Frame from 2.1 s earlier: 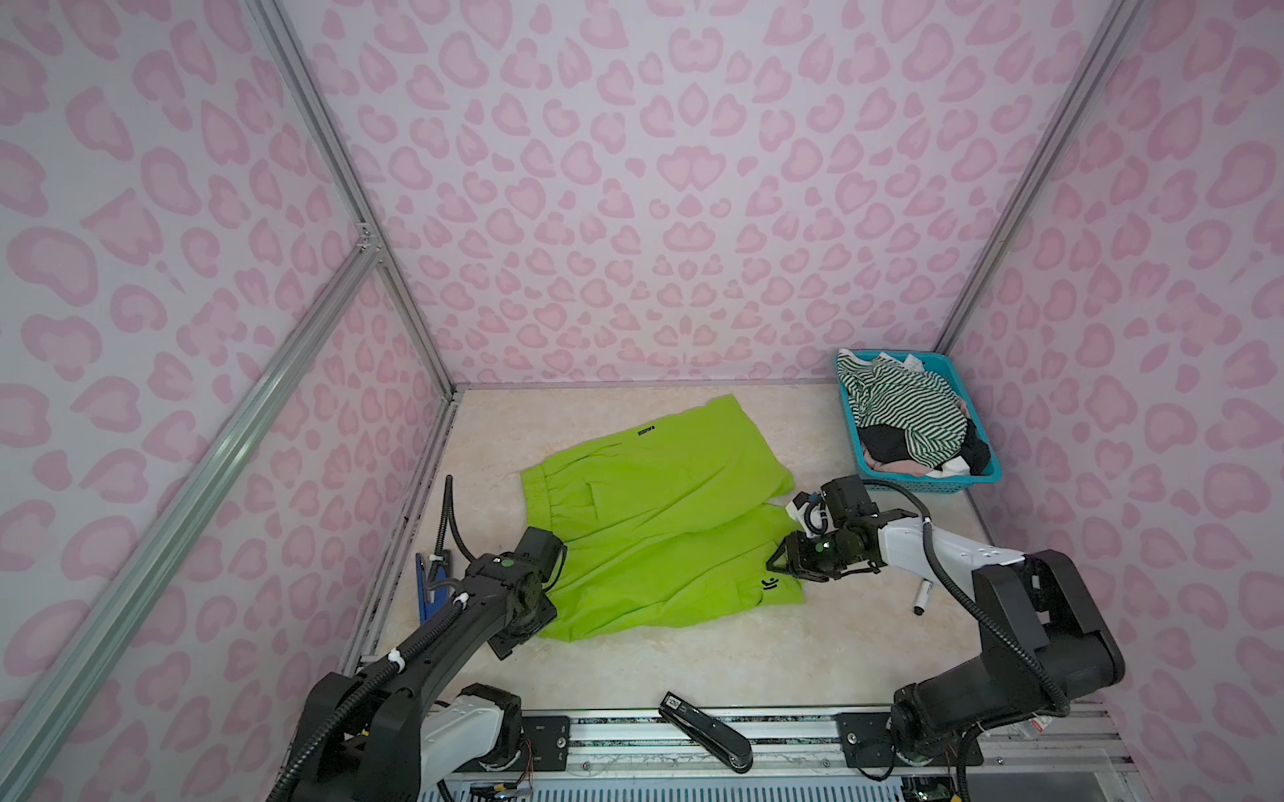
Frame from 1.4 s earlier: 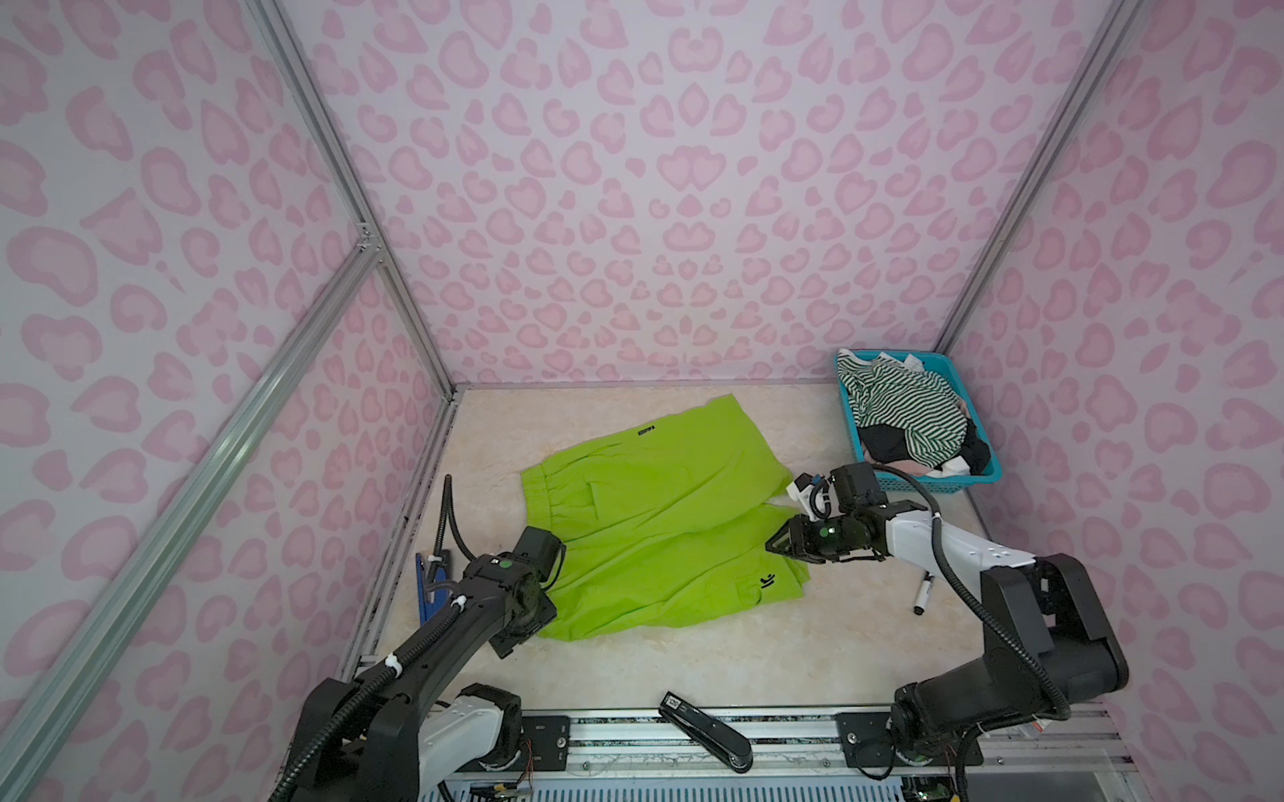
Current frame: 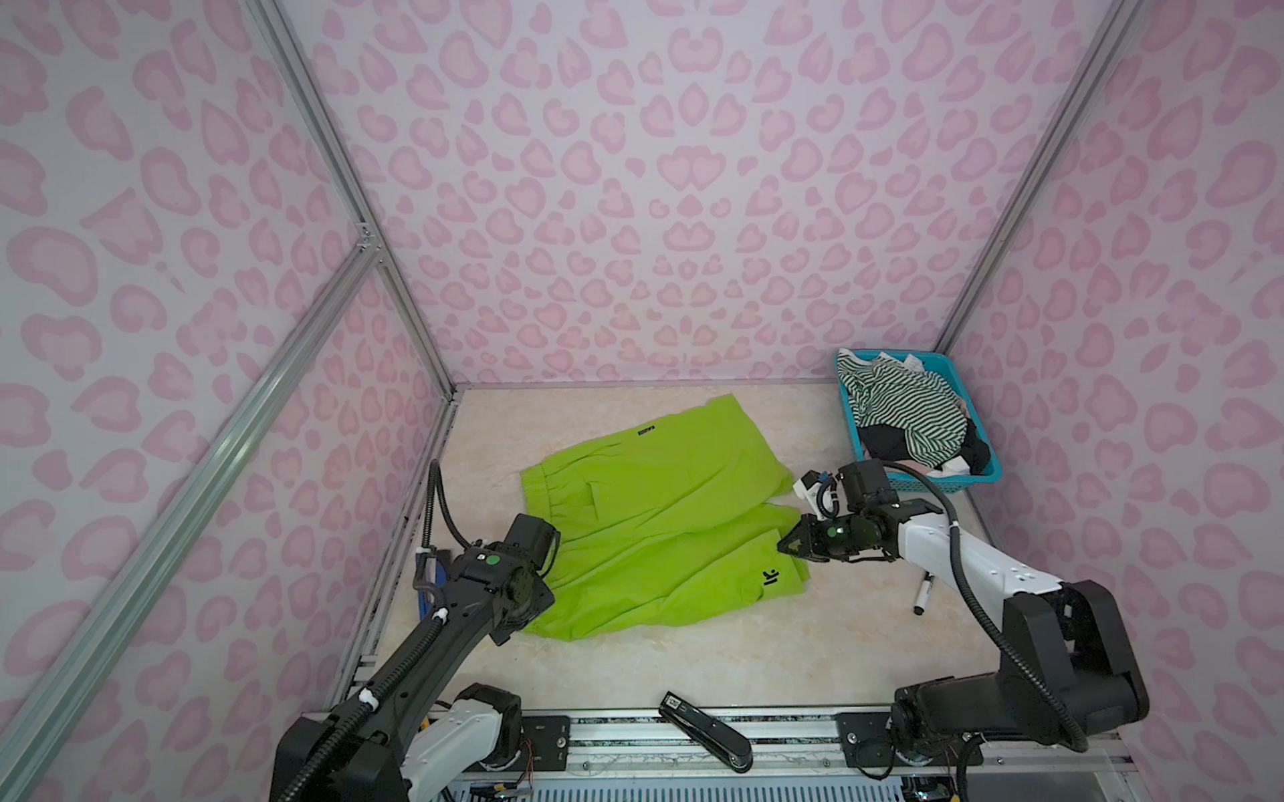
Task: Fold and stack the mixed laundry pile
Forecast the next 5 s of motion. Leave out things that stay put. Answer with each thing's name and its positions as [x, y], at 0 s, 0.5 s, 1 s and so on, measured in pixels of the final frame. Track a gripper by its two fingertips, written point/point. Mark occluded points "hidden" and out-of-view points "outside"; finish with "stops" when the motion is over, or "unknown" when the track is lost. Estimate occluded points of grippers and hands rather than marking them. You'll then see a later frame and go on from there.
lime green shorts: [662, 521] [666, 518] [668, 515] [683, 525] [701, 544] [719, 531] [716, 511] [712, 494] [713, 485] [716, 485] [713, 511]
robot's left gripper: [504, 626]/[532, 604] [514, 646]/[540, 623] [539, 624]/[544, 620] [540, 598]/[541, 597] [547, 632]/[548, 631] [555, 576]/[556, 575] [555, 513]/[557, 512] [566, 457]/[582, 442] [550, 480]/[571, 463] [576, 499]/[581, 495] [560, 555]/[561, 554]
robot's right gripper: [779, 547]/[779, 547] [792, 543]/[792, 543] [797, 547]/[797, 547] [822, 532]/[822, 532] [869, 516]/[870, 516] [842, 447]/[843, 447] [800, 430]/[801, 430] [796, 420]/[797, 420] [799, 446]/[822, 447] [793, 513]/[815, 514] [786, 549]/[808, 548]

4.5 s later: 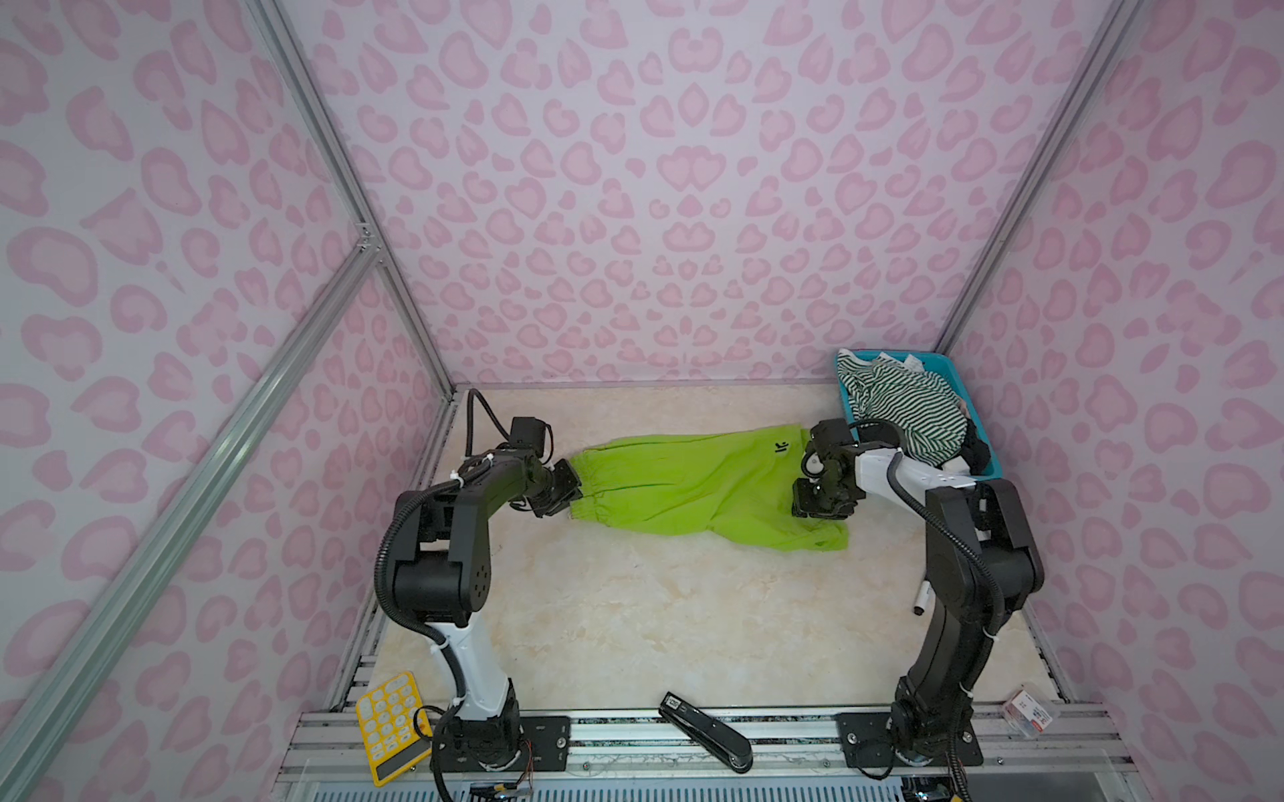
lime green shorts: [716, 485] [713, 511] [711, 537] [708, 557] stops
robot's left gripper: [576, 499]/[581, 495] [560, 555]/[561, 554] [533, 557]/[554, 540] [543, 548]/[560, 536] [545, 542]/[553, 537] [552, 526]/[552, 525] [535, 529]/[559, 513] [541, 548]/[563, 533] [557, 533]/[562, 528] stops
robot's right gripper: [793, 513]/[815, 514] [786, 549]/[808, 548] [784, 516]/[806, 517] [783, 512]/[797, 514] [793, 509]/[794, 509] [802, 504]/[802, 504] [826, 513]/[826, 513] [790, 511]/[808, 513] [791, 505]/[797, 506] stops

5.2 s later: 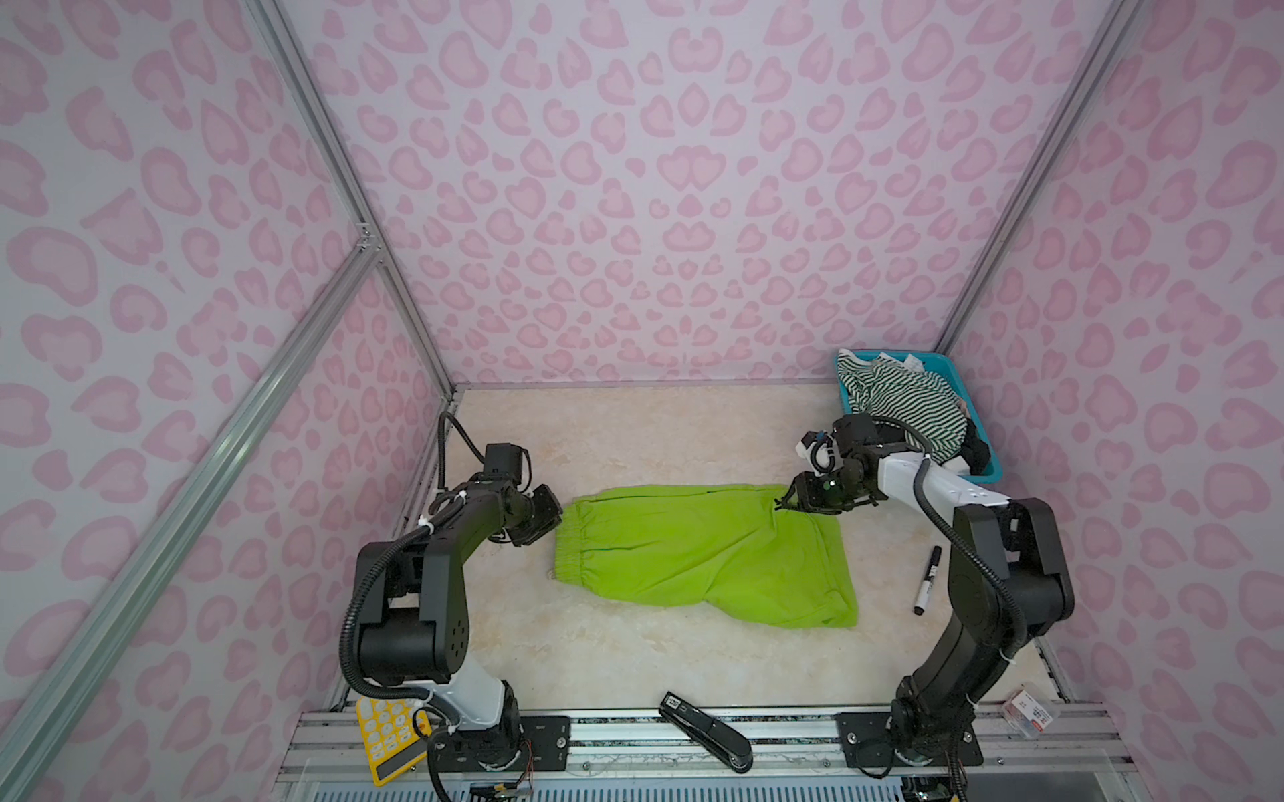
lime green shorts: [714, 551] [715, 550] [721, 547] [725, 540] [736, 536] [754, 541] [712, 530] [728, 526] stops
robot's left gripper: [557, 523]/[561, 520] [551, 531]/[566, 519] [572, 518]/[573, 517] [570, 491]/[570, 491] [600, 470]/[600, 469] [589, 471]/[602, 463] [555, 500]/[573, 488] [556, 510]/[575, 496] [585, 481]/[600, 467] [601, 466]/[601, 466] [566, 488]/[566, 488]
robot's right gripper: [783, 505]/[798, 506] [788, 512]/[789, 512] [790, 506]/[790, 506] [810, 486]/[810, 486] [841, 506]/[842, 506] [844, 532]/[845, 532] [776, 502]/[776, 502] [821, 484]/[822, 484] [814, 489]/[814, 489] [814, 487]/[814, 487] [784, 485]/[784, 484]

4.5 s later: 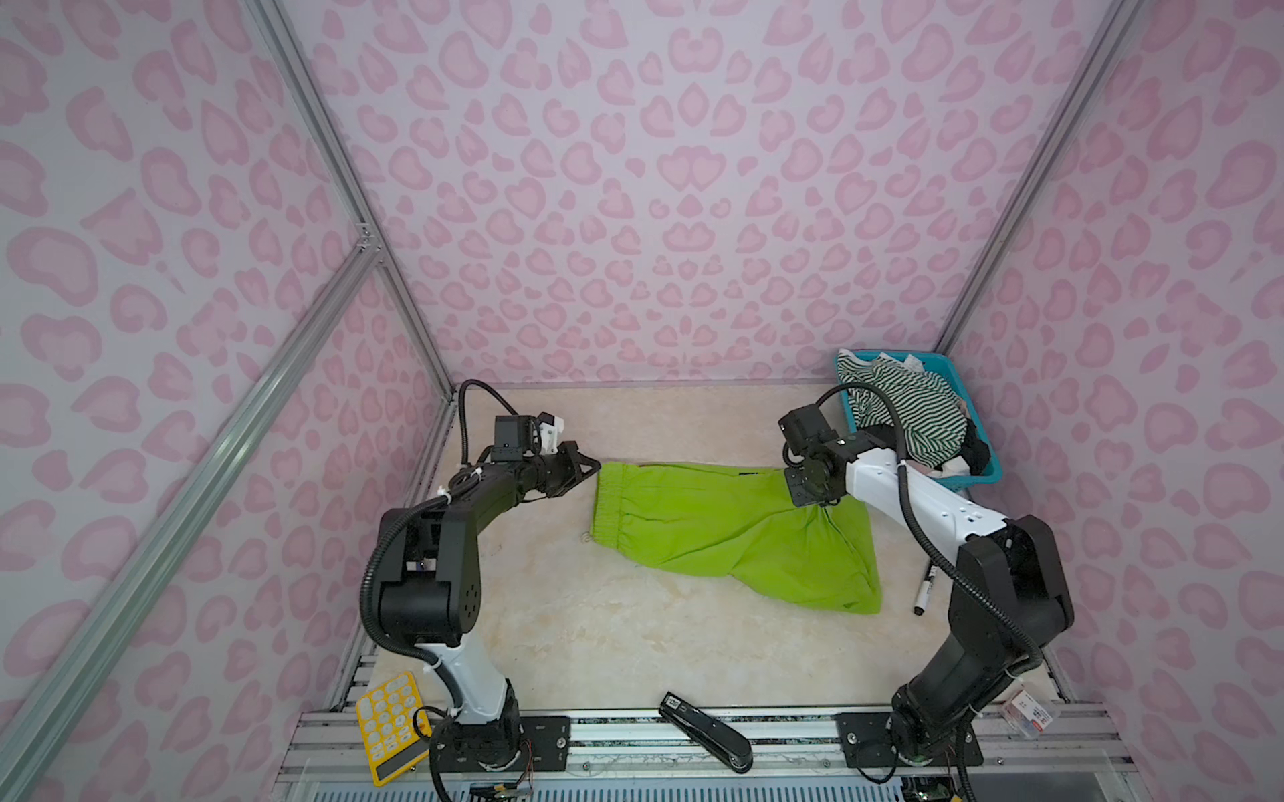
lime green shorts: [742, 527] [734, 529] [734, 529] [734, 529] [741, 532] [724, 536] [690, 544] [688, 534] [702, 532] stops
robot's left gripper: [600, 466]/[600, 466] [562, 491]/[562, 491] [543, 524]/[565, 506] [581, 499]/[599, 483] [604, 492]/[610, 486] [596, 482]/[597, 482] [536, 512]/[537, 512] [550, 502]/[551, 501] [563, 501]/[566, 499] [553, 511]/[576, 494] [553, 531]/[578, 512]
robot's right gripper: [814, 486]/[815, 486] [779, 485]/[779, 484] [773, 486]/[773, 486] [823, 496]/[823, 496] [822, 499]/[822, 499] [817, 499]/[818, 499] [769, 495]/[769, 495] [802, 473]/[802, 473] [797, 497]/[797, 497] [802, 492]/[823, 488] [796, 528]/[821, 526]

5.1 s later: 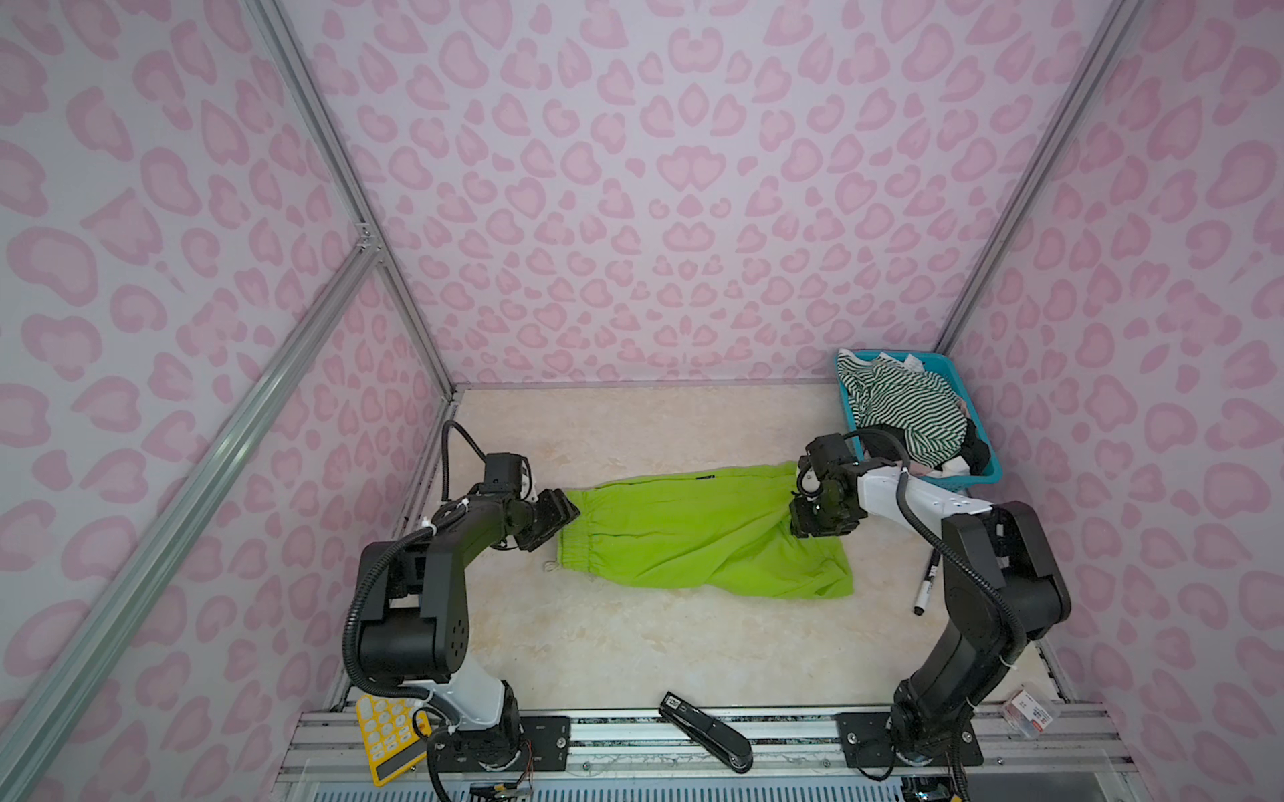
lime green shorts: [708, 533] [710, 523] [718, 521] [718, 521] [724, 521] [702, 530] [674, 530] [662, 518] [658, 512] [662, 519] [672, 523]
robot's left gripper: [556, 531]/[579, 512] [564, 522]/[570, 516] [552, 521]/[572, 503] [571, 544]/[590, 525] [592, 534]/[596, 530] [565, 507]/[566, 506] [582, 488]/[584, 488] [605, 491]/[607, 491] [603, 486]/[605, 486] [651, 472]/[653, 472] [679, 482]/[708, 479]
robot's right gripper: [793, 530]/[817, 528] [822, 515]/[822, 515] [820, 520]/[836, 518] [775, 510]/[794, 504] [761, 517]/[779, 512] [725, 512]/[741, 508] [643, 534]/[653, 533] [641, 506]/[652, 505] [730, 520]/[742, 519] [709, 551]/[719, 550] [736, 544]/[748, 544]

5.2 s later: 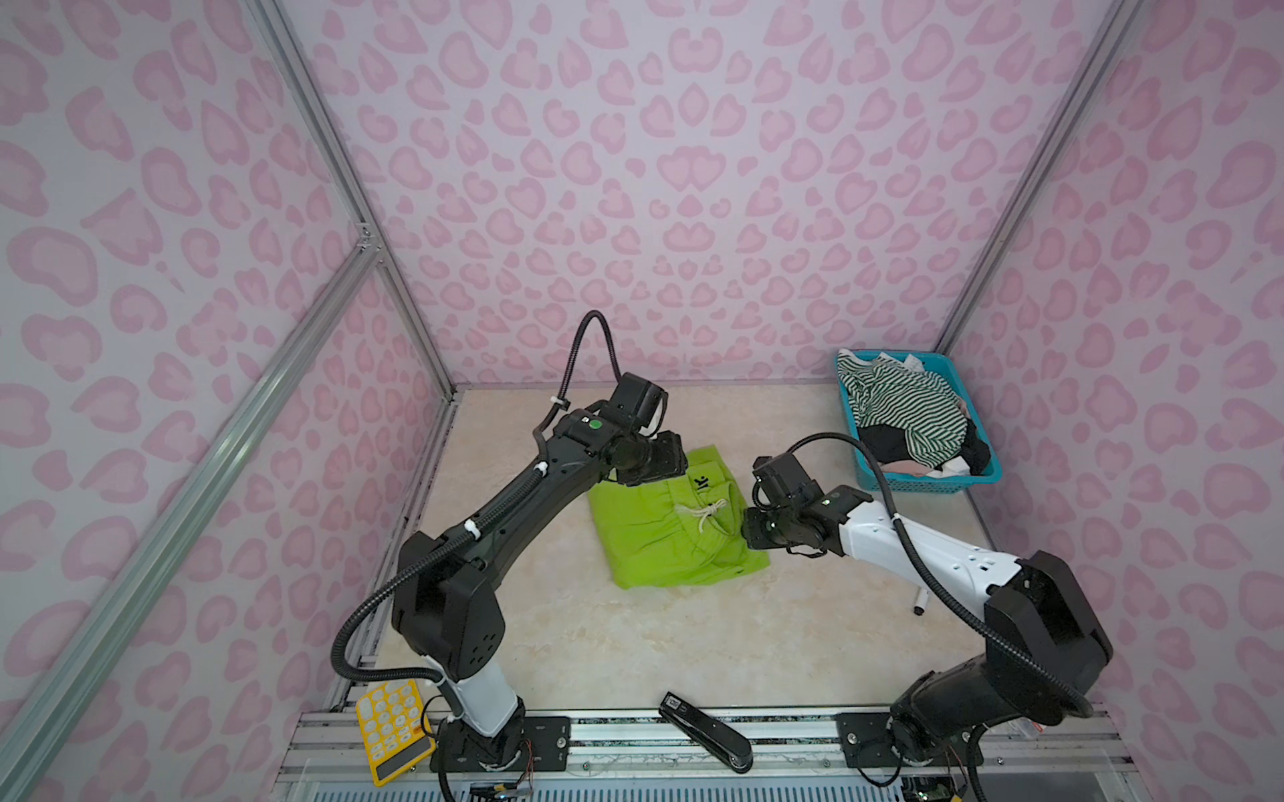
lime green shorts: [676, 523] [678, 523] [672, 527] [684, 534] [711, 546] [718, 549] [708, 542] [691, 523] [694, 523] [691, 521] [676, 509]
robot's left gripper: [657, 471]/[685, 464] [584, 518]/[611, 506] [576, 531]/[603, 519] [578, 527]/[605, 516] [591, 518]/[616, 507] [618, 484]/[647, 474] [634, 501]/[653, 493] [618, 551]/[634, 546] [607, 545]/[638, 536] [636, 529]/[642, 527] [595, 472]/[595, 472]
robot's right gripper: [742, 532]/[757, 531] [693, 494]/[712, 490] [676, 506]/[684, 505] [696, 488]/[696, 488] [757, 546]/[757, 546] [762, 524]/[788, 518] [771, 576]/[785, 577] [746, 488]/[766, 485] [761, 510]/[784, 506] [767, 537]/[790, 534] [776, 534]/[799, 530]

